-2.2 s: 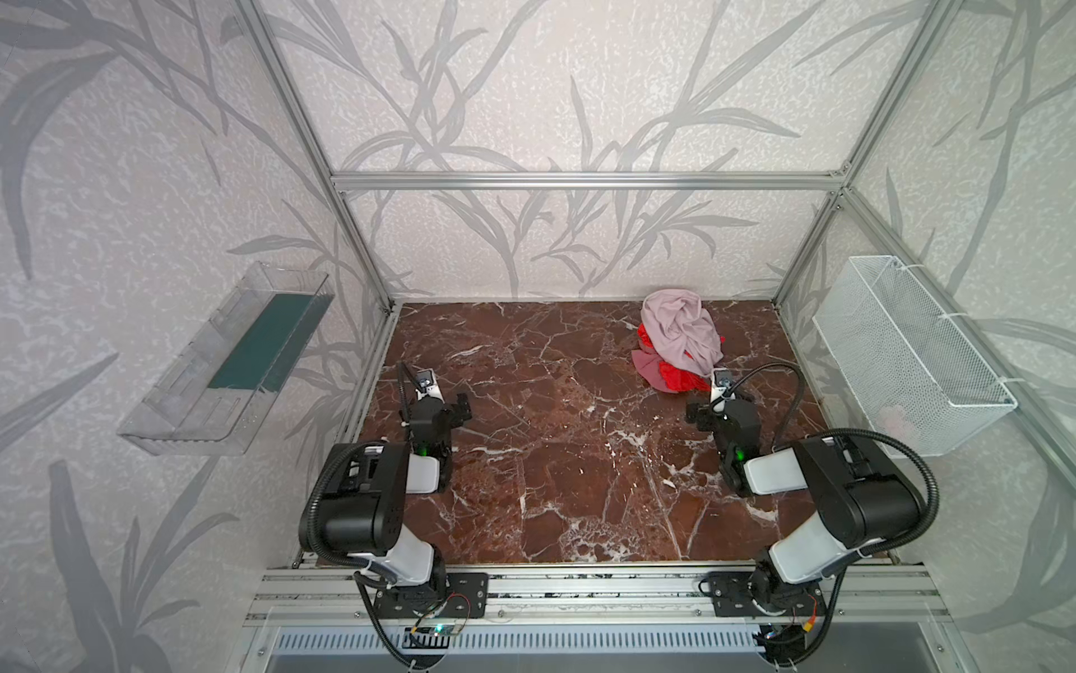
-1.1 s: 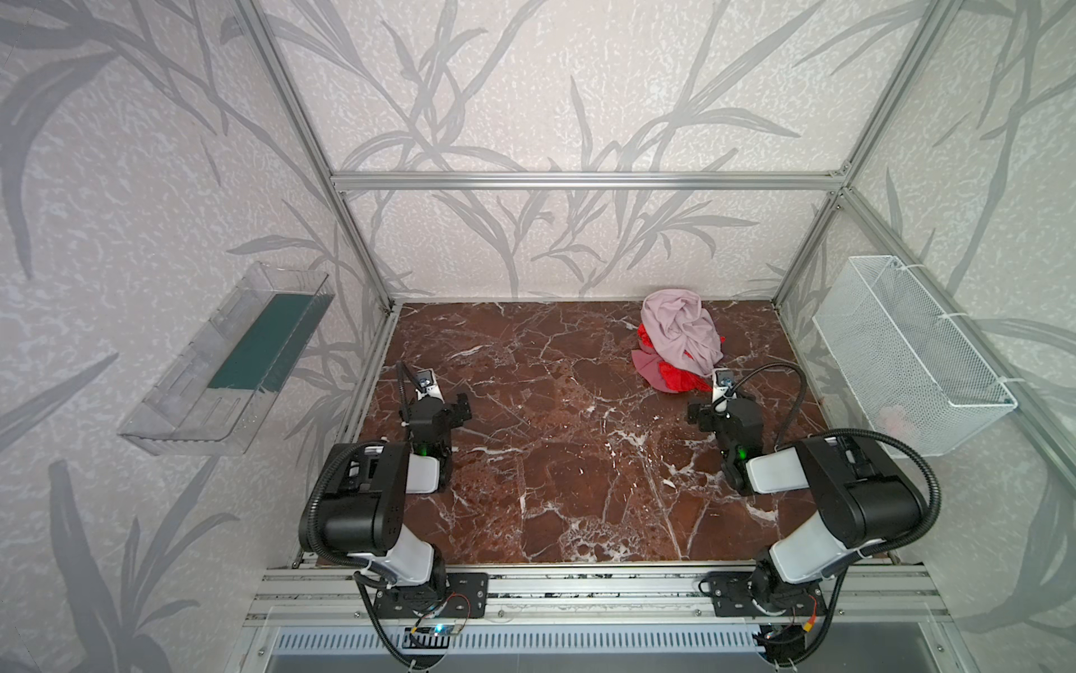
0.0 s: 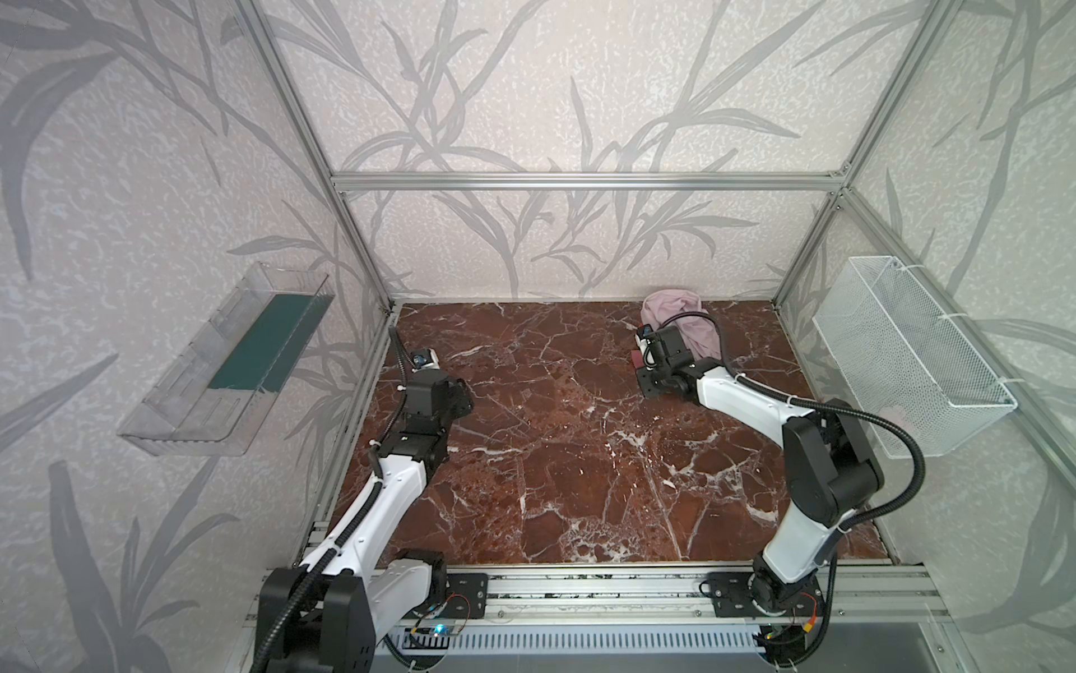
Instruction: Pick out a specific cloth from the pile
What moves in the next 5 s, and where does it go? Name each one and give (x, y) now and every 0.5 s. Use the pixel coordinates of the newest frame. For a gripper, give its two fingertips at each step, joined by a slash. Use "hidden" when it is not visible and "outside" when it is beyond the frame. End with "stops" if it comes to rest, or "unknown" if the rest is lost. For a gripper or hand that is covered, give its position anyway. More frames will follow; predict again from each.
dusty rose cloth: (662, 363) (662, 363) (662, 363) (662, 363) (662, 363) (662, 363) (662, 363) (662, 363) (668, 372) (675, 373) (687, 358)
right gripper: (639, 370)/(644, 392) (629, 365)/(637, 389) (629, 365)/(636, 388) (630, 363)/(639, 385) (632, 364)/(640, 386) (634, 367)/(641, 388) (632, 370)/(639, 387) (639, 378)/(643, 387) (661, 363)/(664, 370) (682, 342)/(683, 349) (702, 315)/(702, 322)

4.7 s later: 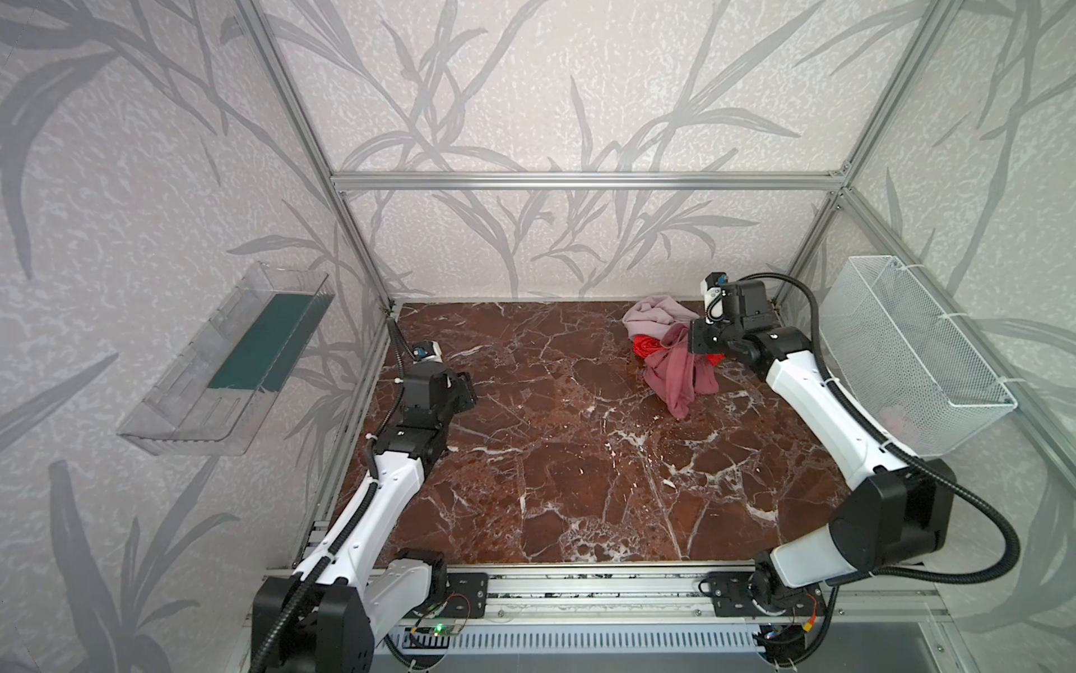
dusty rose cloth: (678, 370) (693, 350) (704, 345) (657, 340) (609, 336) (558, 347) (525, 368) (498, 402) stops
pale pink cloth: (662, 320) (662, 321) (664, 326) (669, 332) (673, 338) stops
bright red cloth: (678, 350) (688, 347) (689, 360) (689, 368) (688, 377) stops
left gripper: (467, 375)/(474, 402) (469, 372)/(476, 400) (471, 363)/(477, 394) (460, 361)/(468, 394) (450, 358)/(458, 394) (440, 364)/(449, 402) (430, 374)/(441, 416) (434, 377)/(444, 419) (435, 380)/(446, 421) (488, 389)/(493, 417) (548, 392)/(548, 417)
right gripper: (689, 333)/(689, 340) (711, 303)/(711, 310) (725, 254)/(725, 261) (677, 243)/(677, 250) (629, 232)/(629, 239) (572, 243)/(572, 248) (501, 283)/(501, 288) (452, 350)/(454, 355) (437, 377)/(446, 397) (531, 362)/(536, 384) (605, 374)/(614, 394)

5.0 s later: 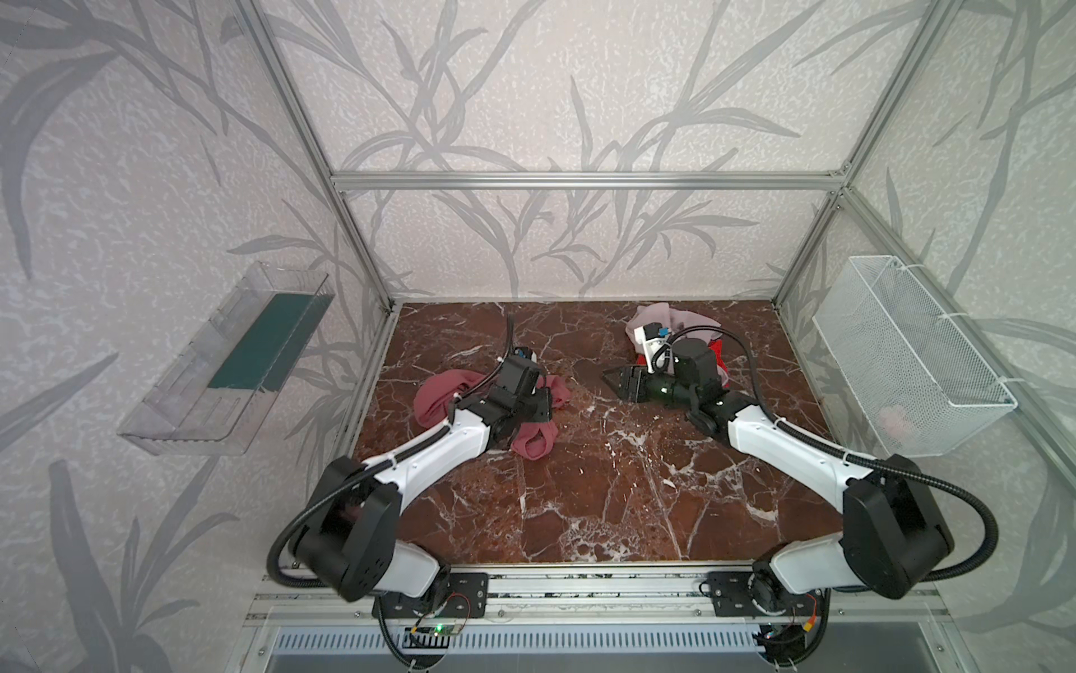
dusty rose cloth: (494, 409) (494, 409) (494, 409) (494, 409) (498, 409) (518, 402) (522, 392) (505, 396) (501, 399) stops
left gripper: (548, 392)/(548, 417) (568, 387)/(567, 411) (570, 390)/(565, 412) (569, 397)/(565, 410) (568, 397)/(565, 406) (567, 365)/(566, 373) (545, 347)/(546, 356) (494, 354)/(498, 376) (491, 363)/(495, 389) (502, 372)/(504, 397) (533, 389)/(533, 414)
right gripper: (605, 374)/(614, 394) (622, 375)/(634, 395) (623, 375)/(635, 395) (625, 374)/(635, 394) (627, 374)/(637, 394) (631, 372)/(641, 392) (632, 370)/(641, 391) (624, 373)/(635, 393) stops

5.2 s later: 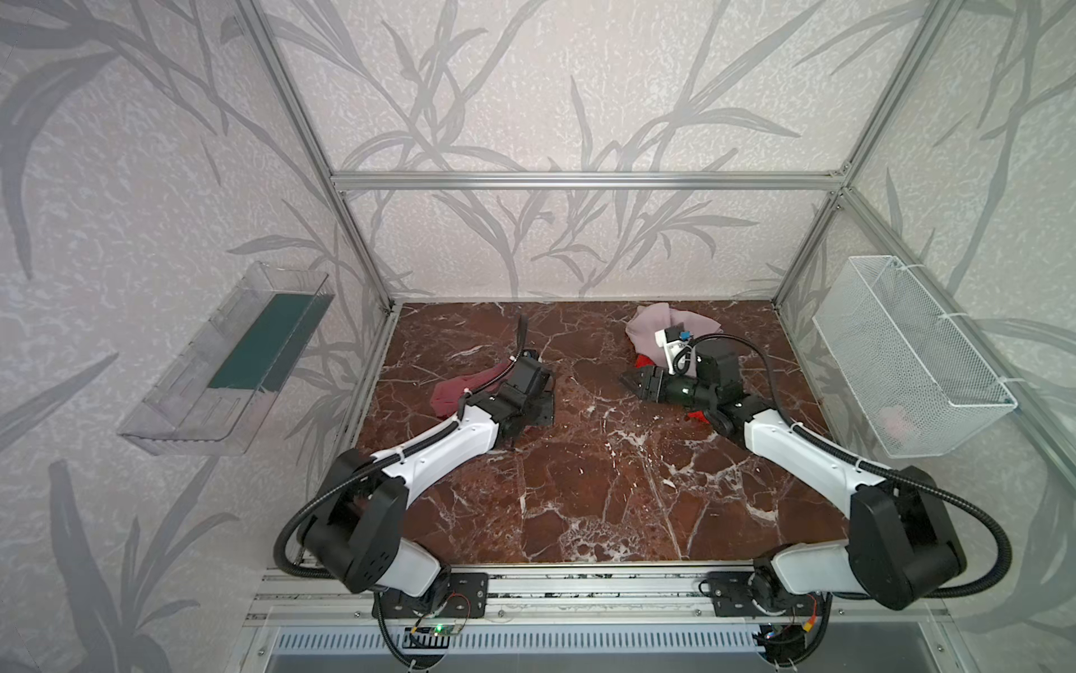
dusty rose cloth: (493, 400) (489, 399) (489, 399) (487, 399) (481, 401) (475, 403) (464, 389) (446, 363) stops
left gripper: (551, 399)/(550, 422) (555, 414)/(550, 436) (551, 416)/(547, 433) (539, 417)/(535, 428) (516, 410)/(512, 420) (493, 402)/(488, 412) (471, 395)/(466, 405) (444, 373)/(441, 384) (461, 362)/(455, 386) (472, 359)/(476, 382) (466, 373)/(471, 399)
right gripper: (619, 375)/(629, 394) (620, 379)/(632, 397) (623, 381)/(633, 399) (623, 381)/(633, 399) (620, 379)/(631, 397) (618, 376)/(630, 395) (615, 372)/(627, 390) (617, 362)/(629, 382) (629, 362)/(641, 384) (657, 359)/(666, 385) (683, 365)/(690, 392)

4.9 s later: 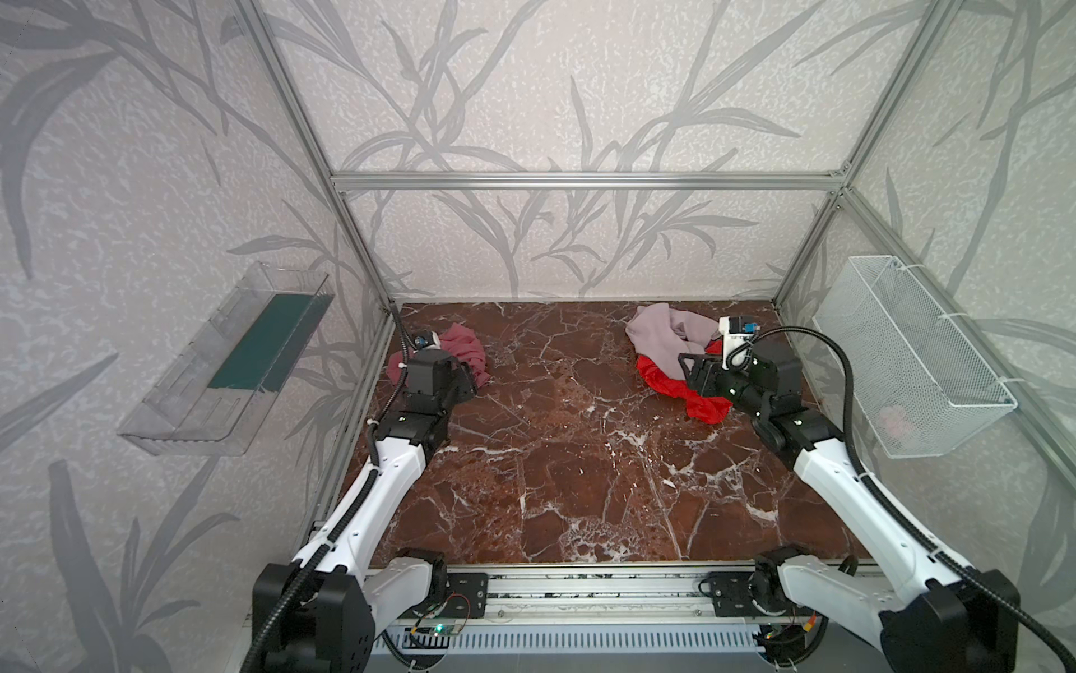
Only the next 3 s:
left gripper: (467, 368)/(472, 395) (461, 389)/(466, 412) (459, 402)/(464, 424) stops
right gripper: (679, 357)/(688, 385) (698, 399)/(699, 421) (693, 409)/(694, 427) (689, 407)/(689, 424) stops

